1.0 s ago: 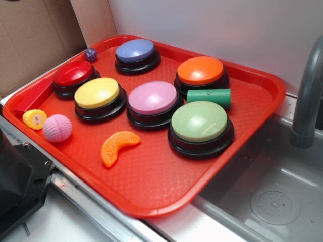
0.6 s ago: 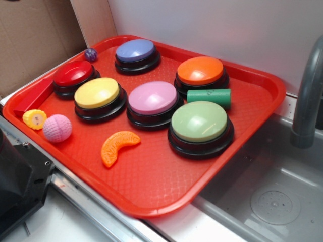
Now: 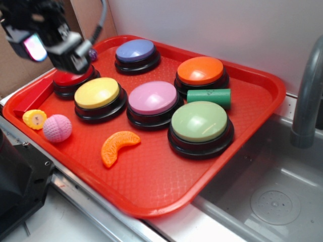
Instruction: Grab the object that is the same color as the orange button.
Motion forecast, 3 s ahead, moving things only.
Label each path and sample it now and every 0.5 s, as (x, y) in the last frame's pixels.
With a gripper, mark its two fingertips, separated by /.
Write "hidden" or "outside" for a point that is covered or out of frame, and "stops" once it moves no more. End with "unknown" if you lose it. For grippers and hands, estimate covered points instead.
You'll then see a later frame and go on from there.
orange toy fruit slice: (117, 145) (117, 145) (117, 145) (118, 145) (115, 143) (109, 131) (106, 108)
robot's right gripper: (45, 60)/(75, 69) (84, 119)/(122, 128) (98, 153)/(136, 160) (105, 164)/(134, 166) (107, 164)/(129, 165) (100, 145)/(122, 149) (97, 104)/(116, 110)

